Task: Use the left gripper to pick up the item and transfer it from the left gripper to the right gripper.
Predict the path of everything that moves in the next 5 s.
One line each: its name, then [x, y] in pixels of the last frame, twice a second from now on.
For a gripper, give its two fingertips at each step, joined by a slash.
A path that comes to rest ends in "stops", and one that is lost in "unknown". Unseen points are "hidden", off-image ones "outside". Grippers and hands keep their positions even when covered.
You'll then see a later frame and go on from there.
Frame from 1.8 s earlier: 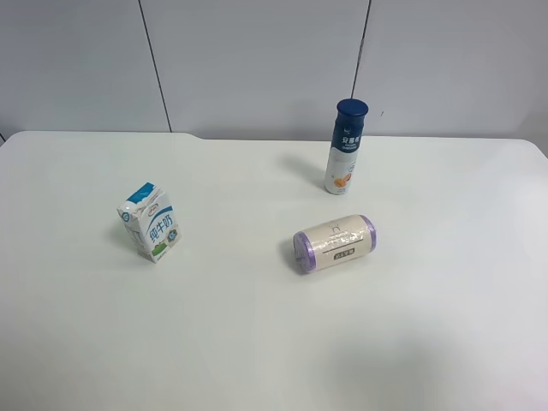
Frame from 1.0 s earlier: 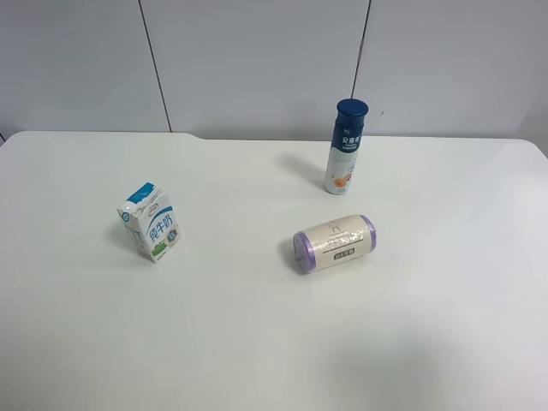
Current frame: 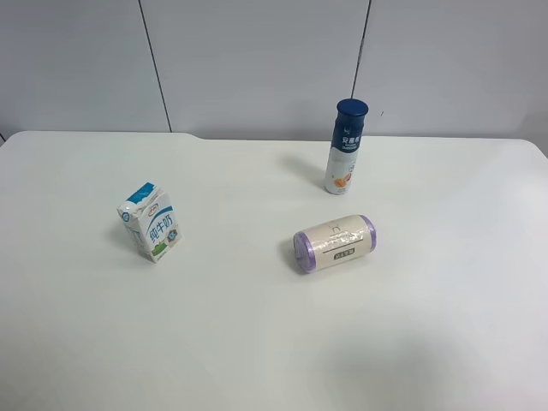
white and blue milk carton: [149, 223] [149, 223] [149, 223] [149, 223] [149, 223] [149, 223] [152, 225] [162, 206] [174, 179] [187, 152] [216, 126]
left gripper: outside [53, 224]/[19, 199] [85, 228]/[67, 201] [116, 233]/[114, 204] [147, 237]/[162, 206] [153, 238]/[172, 210] [157, 231]/[171, 210] [168, 204]/[177, 185] [182, 172]/[186, 151] [196, 140]/[195, 118] [220, 112]/[213, 88]

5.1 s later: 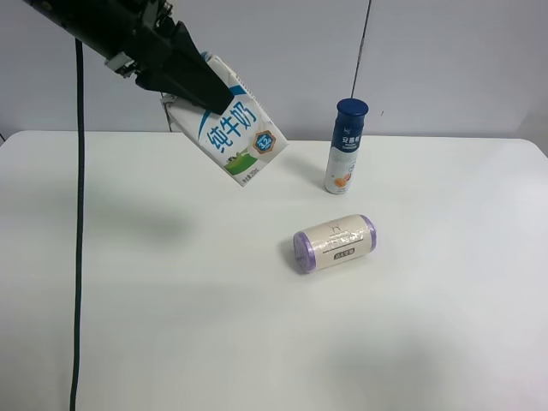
white and blue milk carton: [224, 120] [226, 139] [227, 158] [230, 162] [233, 162] [234, 164] [235, 164] [236, 164] [238, 160] [239, 163] [240, 167]
left gripper: [227, 106]/[218, 81] [227, 128]/[219, 100] [226, 151]/[221, 119] [226, 158]/[223, 120] [227, 160]/[228, 117] [227, 163]/[231, 117] [228, 164]/[232, 117] [228, 164]/[232, 115] [229, 160]/[233, 110] [227, 161]/[239, 100] [224, 162]/[246, 90]
right gripper: outside outside [508, 267]/[546, 176] [408, 237]/[442, 149] [326, 223]/[353, 133] [281, 214]/[310, 127] [256, 215]/[286, 130] [236, 228]/[271, 139] [237, 199]/[262, 153] [239, 198]/[262, 156] [240, 200]/[262, 158]

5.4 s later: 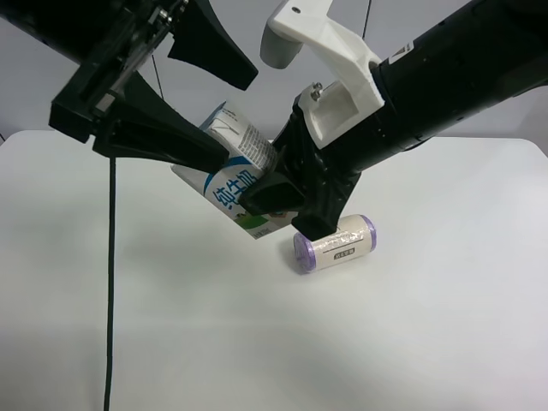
white and blue milk carton: [241, 170] [241, 175] [241, 179] [241, 183] [241, 183] [246, 183] [288, 181] [350, 182] [438, 179] [478, 174] [466, 193]
right gripper: [241, 202]/[263, 159] [242, 206]/[263, 163] [243, 211]/[264, 167] [243, 214]/[264, 170] [243, 215]/[264, 170] [248, 215]/[269, 170] [287, 211]/[308, 169] [343, 208]/[363, 167] [423, 198]/[440, 160] [462, 189]/[481, 158] [450, 206]/[472, 182]

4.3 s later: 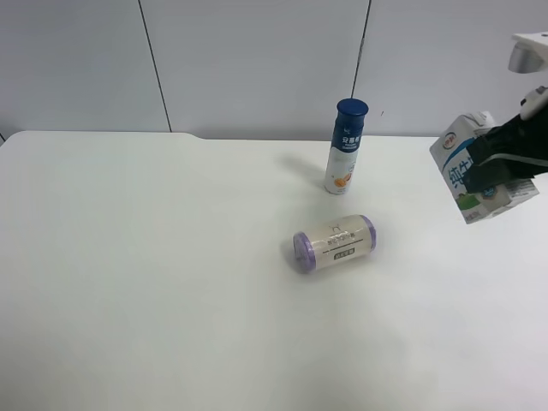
white and blue milk carton: [483, 168] [470, 186] [458, 205] [446, 221] [434, 229] [423, 237] stops
right gripper: [466, 183]/[485, 150] [454, 200]/[475, 173] [443, 217]/[466, 197] [432, 231]/[457, 217] [421, 236]/[453, 227] [409, 232]/[468, 235] [423, 215]/[489, 218] outside outside outside outside

